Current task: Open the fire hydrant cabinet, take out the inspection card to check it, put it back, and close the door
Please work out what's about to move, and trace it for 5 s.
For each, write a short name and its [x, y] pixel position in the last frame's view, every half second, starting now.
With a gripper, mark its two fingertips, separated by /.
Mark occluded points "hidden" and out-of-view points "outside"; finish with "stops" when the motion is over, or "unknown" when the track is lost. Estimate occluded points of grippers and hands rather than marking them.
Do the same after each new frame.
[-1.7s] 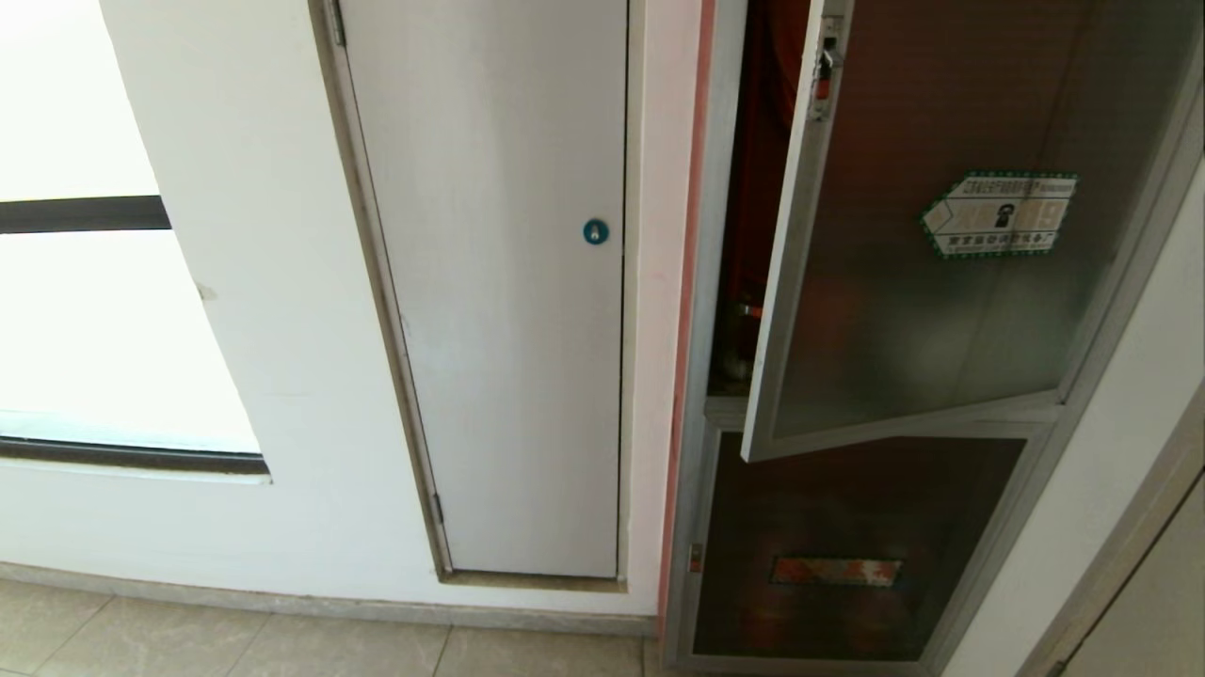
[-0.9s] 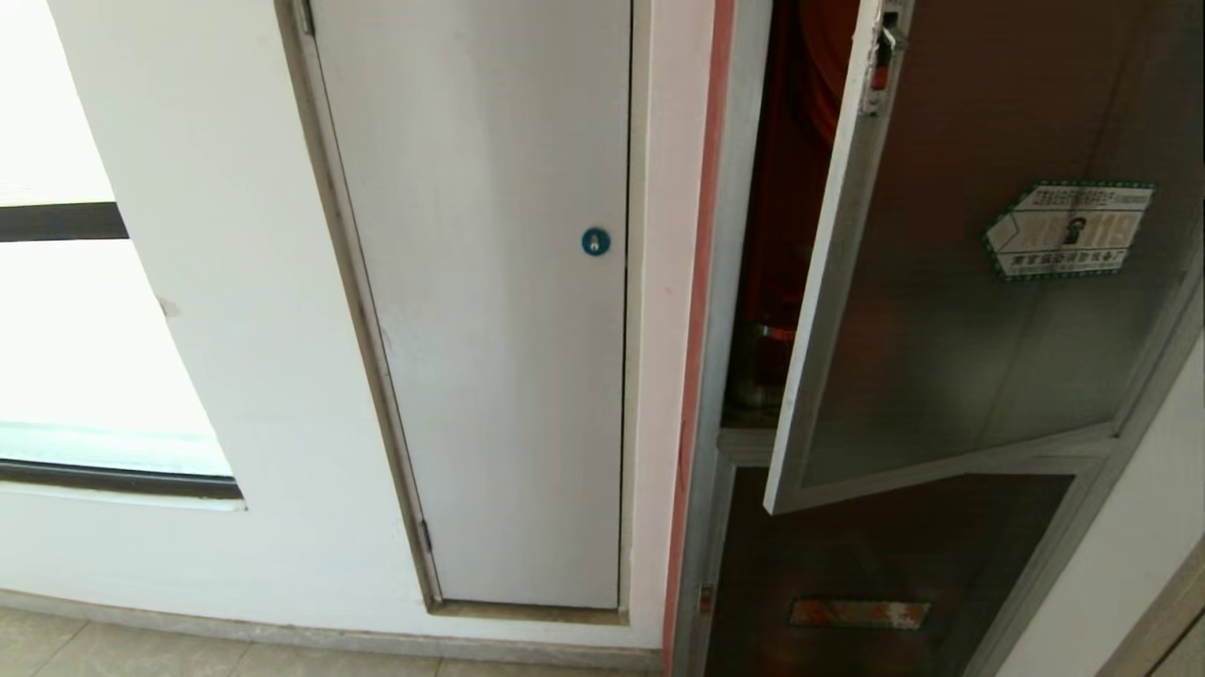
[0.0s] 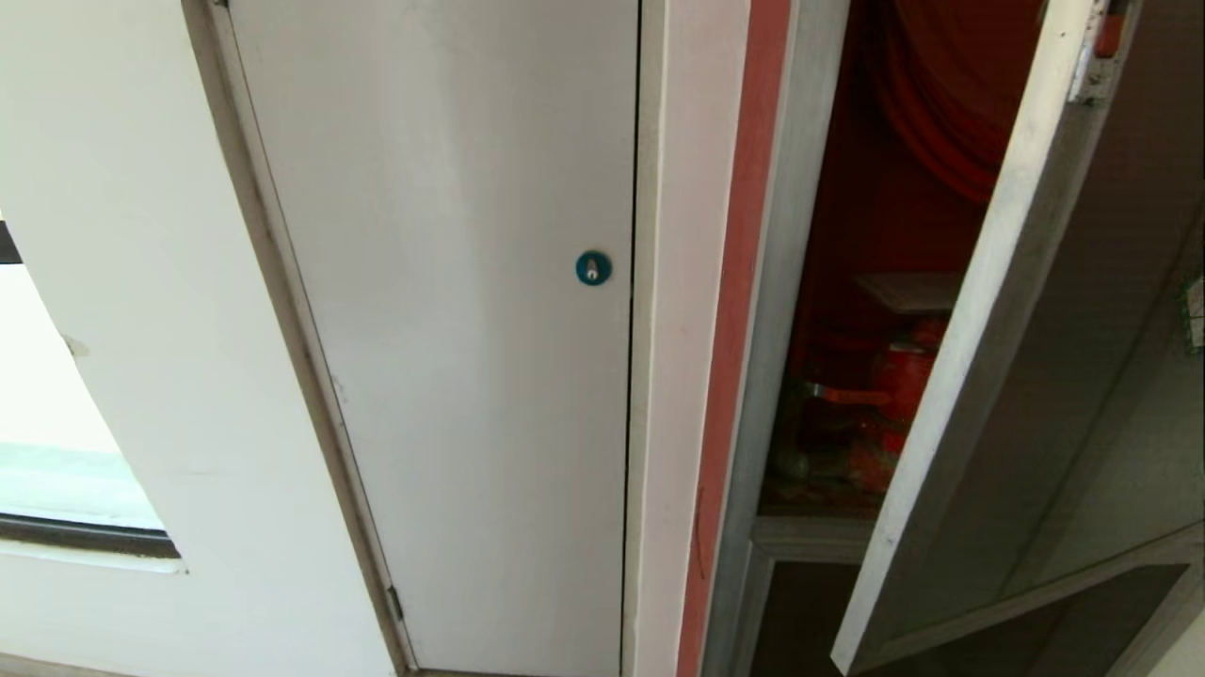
metal-framed translucent cabinet door: [1083, 348] [1116, 471] [1118, 480] [1118, 480] [1118, 480] [1118, 480] [1118, 480] [1118, 480] [1105, 439] [1071, 343] [1038, 299]
black gripper with white tips: outside outside outside outside outside outside outside outside [1128, 403]/[1128, 416] [1007, 336]/[1008, 349] [918, 299]/[920, 310]

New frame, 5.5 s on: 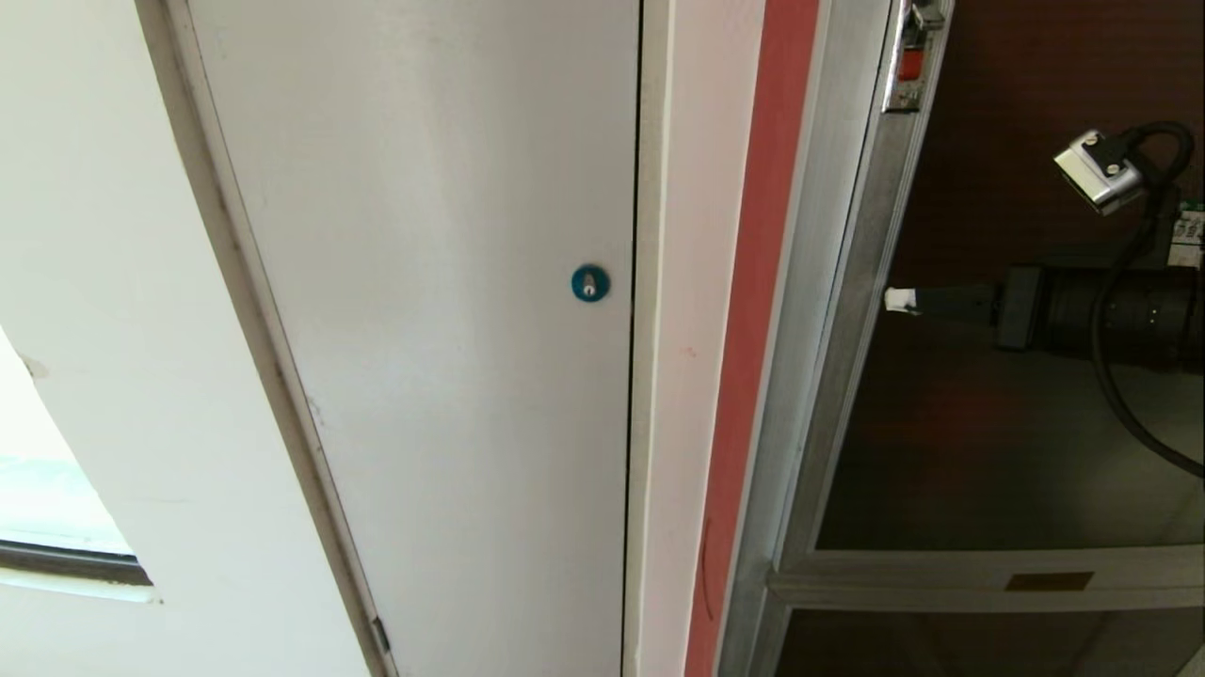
black gripper with white tips: [887, 295]/[889, 307] [884, 294]/[886, 305] [882, 292]/[884, 303] [891, 261]/[893, 274] [886, 210]/[887, 222] [867, 188]/[868, 199] [871, 173]/[873, 185] [897, 149]/[899, 161] [923, 125]/[925, 138] [960, 60]/[962, 75] outside

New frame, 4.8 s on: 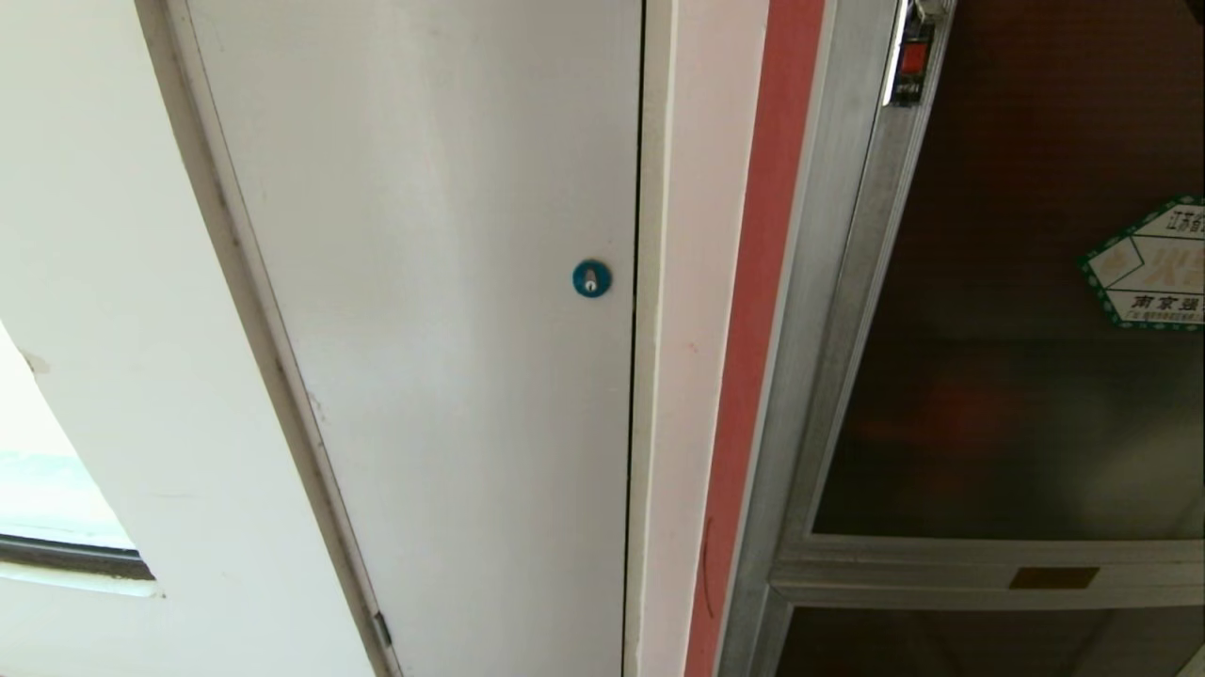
black gripper with white tips: outside [930, 0]/[932, 8] outside outside outside outside outside [917, 2]/[919, 13] [912, 17]/[914, 30] stops

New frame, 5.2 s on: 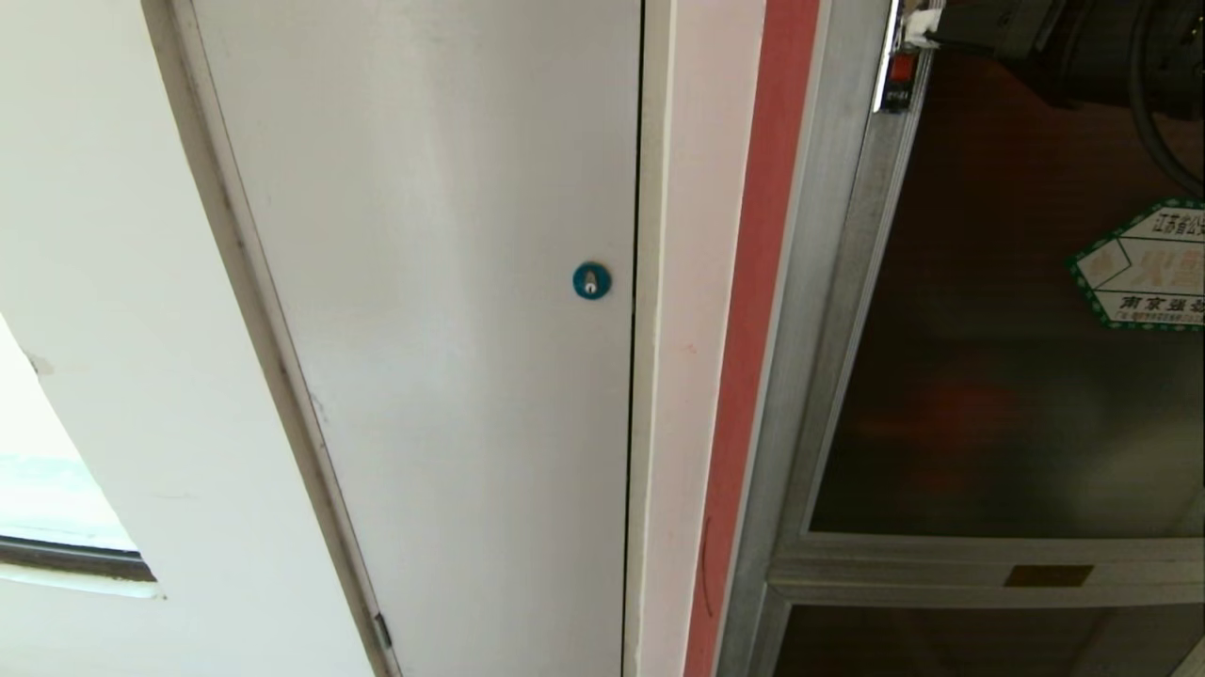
black gripper with white tips: [906, 24]/[907, 38] [899, 53]/[900, 66] [907, 47]/[909, 60] outside outside outside outside outside outside outside outside

